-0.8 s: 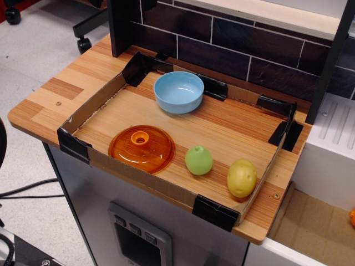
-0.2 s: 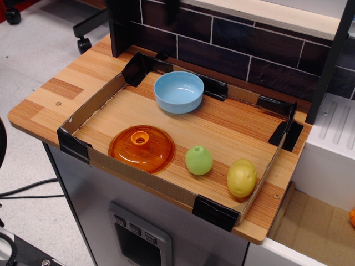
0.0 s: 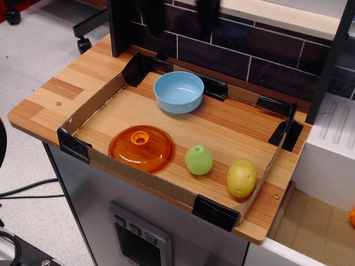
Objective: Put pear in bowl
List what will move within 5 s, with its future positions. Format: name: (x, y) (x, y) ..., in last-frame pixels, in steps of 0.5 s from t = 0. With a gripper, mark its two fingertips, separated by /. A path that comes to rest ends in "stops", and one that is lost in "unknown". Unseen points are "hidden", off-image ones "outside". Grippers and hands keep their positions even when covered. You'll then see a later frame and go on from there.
green pear: (199, 160) (199, 160) (199, 160) (199, 160) (195, 158) (194, 151) (202, 126) (201, 89) (185, 62) (177, 76) (183, 88)
black gripper: (156, 37)/(207, 35) (184, 89)/(229, 98) (183, 118)/(225, 129) (181, 147)/(221, 160) (174, 154)/(213, 168) (170, 151)/(207, 165) (183, 131)/(218, 139) (183, 96)/(217, 101) (167, 70)/(201, 73) (155, 76)/(192, 79) (158, 68)/(198, 70)

